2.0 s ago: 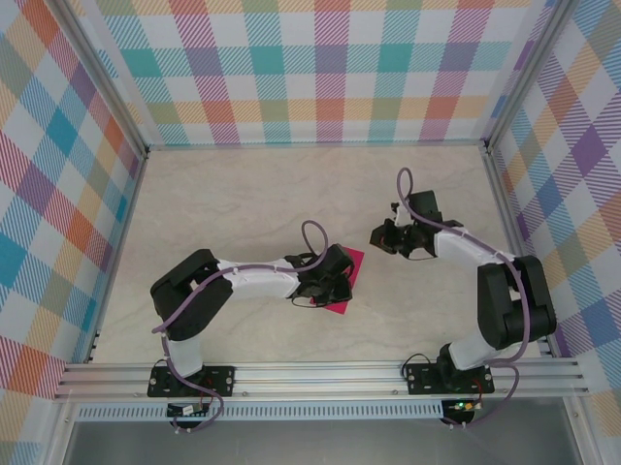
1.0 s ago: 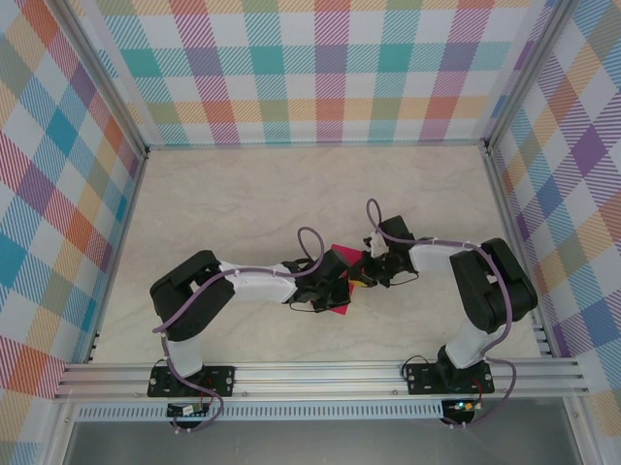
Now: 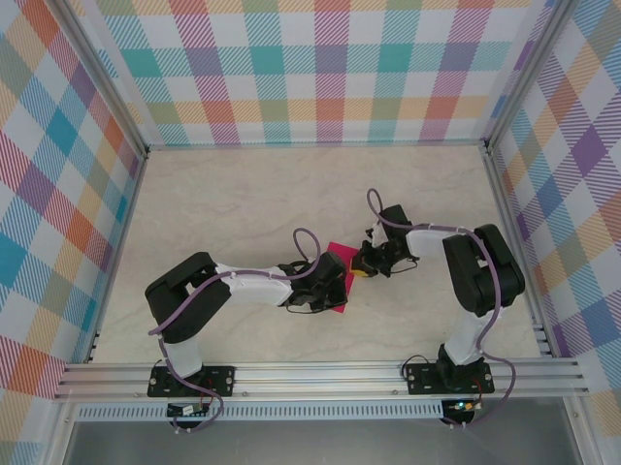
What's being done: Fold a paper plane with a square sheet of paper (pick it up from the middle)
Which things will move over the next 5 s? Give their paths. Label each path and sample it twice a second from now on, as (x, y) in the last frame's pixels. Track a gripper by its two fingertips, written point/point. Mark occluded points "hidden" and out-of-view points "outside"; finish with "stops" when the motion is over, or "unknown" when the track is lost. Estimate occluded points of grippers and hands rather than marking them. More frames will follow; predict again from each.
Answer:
robot's left gripper: (342, 302)/(342, 302) (342, 302)/(342, 302) (335, 304)/(341, 303) (299, 281)/(315, 276) (278, 289)/(296, 281) (274, 292)/(299, 279) (290, 292)/(312, 278) (301, 301)/(321, 288) (308, 301)/(325, 290) (311, 300)/(331, 288) (314, 300)/(337, 290)
robot's right gripper: (352, 270)/(352, 270) (359, 254)/(360, 254) (372, 235)/(375, 237) (351, 260)/(360, 264) (337, 261)/(346, 263) (326, 251)/(334, 253) (324, 259)/(331, 261) (327, 262)/(334, 264) stops

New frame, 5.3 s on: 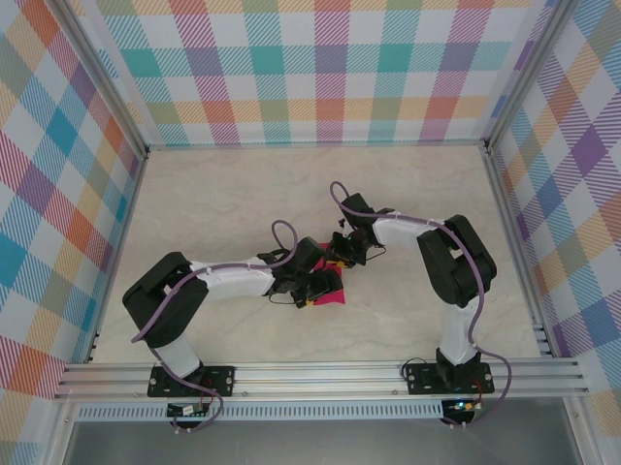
robot's left gripper: (317, 299)/(338, 290) (314, 292)/(335, 285) (304, 292)/(327, 286) (311, 293)/(330, 287) (309, 294)/(330, 288) (316, 292)/(332, 287) (318, 286)/(330, 282) (320, 283)/(331, 280) (321, 284)/(328, 282) (323, 283)/(329, 281) (320, 277)/(329, 276)

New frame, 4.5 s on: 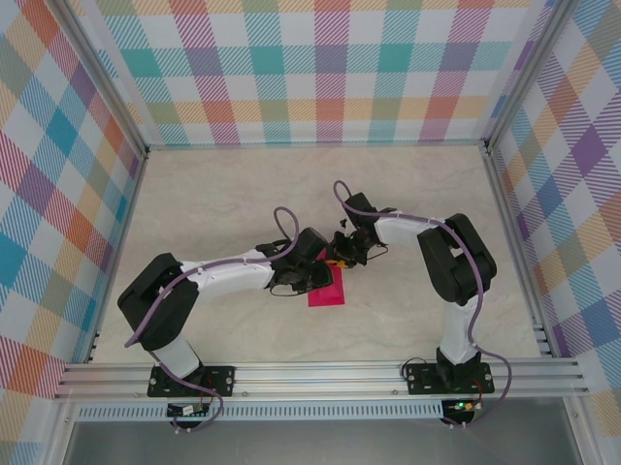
robot's left gripper: (323, 283)/(329, 282) (320, 277)/(329, 276) (315, 266)/(328, 264) (312, 283)/(325, 280) (322, 279)/(331, 277) (322, 278)/(333, 276) (321, 277)/(337, 273) (321, 275)/(339, 271) (323, 273)/(334, 271) stops
robot's right gripper: (328, 263)/(334, 266) (328, 263)/(333, 266) (328, 264)/(334, 266) (328, 264)/(334, 266) (328, 263)/(333, 265) (330, 260)/(336, 263) (351, 264)/(359, 268) (348, 275)/(359, 280) (342, 274)/(348, 278) stops

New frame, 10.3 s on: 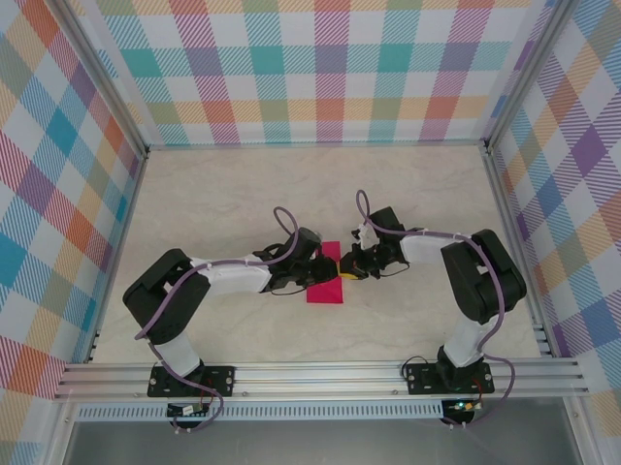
robot's right gripper: (337, 274)/(338, 274) (336, 275)/(337, 275) (337, 277)/(338, 278) (336, 276)/(337, 276) (340, 266)/(345, 268) (335, 287)/(337, 288) (332, 299)/(334, 300) stops

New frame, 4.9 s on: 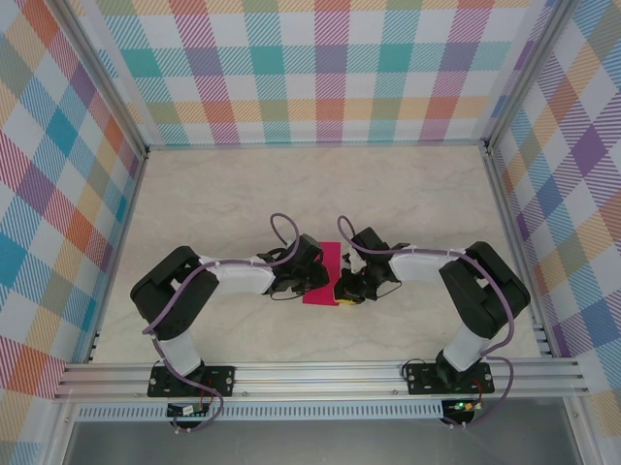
robot's left gripper: (320, 279)/(324, 278) (320, 279)/(324, 278) (320, 279)/(324, 278) (320, 279)/(324, 278) (319, 279)/(323, 277) (316, 274)/(319, 273) (305, 267)/(309, 265) (310, 258)/(314, 257) (315, 276)/(318, 275) stops

